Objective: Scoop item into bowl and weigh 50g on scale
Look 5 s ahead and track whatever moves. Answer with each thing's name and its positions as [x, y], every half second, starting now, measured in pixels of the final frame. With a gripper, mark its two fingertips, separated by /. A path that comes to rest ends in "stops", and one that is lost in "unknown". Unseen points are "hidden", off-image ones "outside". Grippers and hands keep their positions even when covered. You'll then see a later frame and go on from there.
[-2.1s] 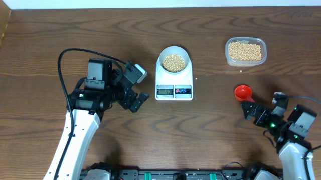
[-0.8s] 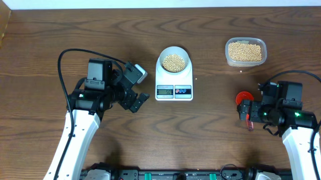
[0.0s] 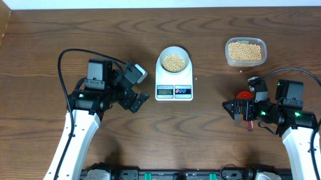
robot's right gripper: [224, 104]/[243, 102] [225, 102]/[244, 99] [230, 79]/[251, 69] [232, 65]/[254, 56] [238, 61]/[260, 51] [244, 76]/[272, 56] [242, 86]/[270, 64] [238, 92]/[265, 70] [237, 99]/[264, 81] [241, 96]/[270, 83] [240, 99]/[269, 88]

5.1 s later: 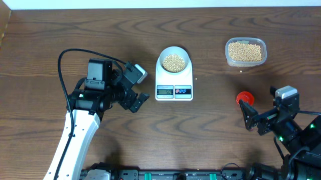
robot's right gripper: [240, 100]/[268, 89] [240, 102]/[268, 91] [238, 99]/[268, 86] [239, 102]/[271, 90] [238, 105]/[270, 94] [236, 104]/[269, 94] [234, 101]/[265, 92] [230, 103]/[259, 93] [228, 106]/[255, 97] [229, 105]/[257, 96] [239, 101]/[267, 98]

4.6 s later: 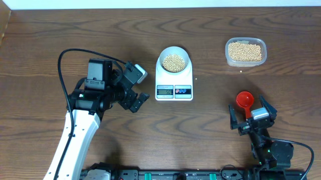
robot's right gripper: [230, 105]/[258, 96] [241, 100]/[270, 99] stops

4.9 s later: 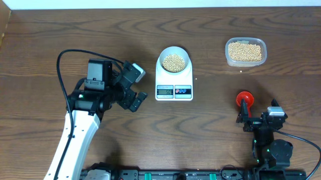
robot's left gripper: [127, 79]/[146, 95] [117, 78]/[139, 95] [103, 83]/[128, 97] [96, 91]/[124, 101] [97, 96]/[125, 104] [97, 96]/[125, 103] [101, 97]/[128, 102] [99, 100]/[127, 105] [97, 110]/[123, 111] [97, 114]/[123, 115] [94, 116]/[118, 114]

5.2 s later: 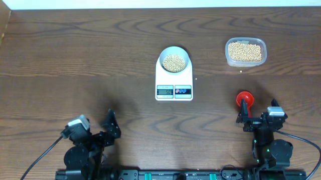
robot's left gripper: [88, 119]/[111, 111] [80, 116]/[99, 103] [80, 111]/[102, 101] [82, 106]/[107, 99] [84, 105]/[109, 99] [86, 104]/[111, 100] stops

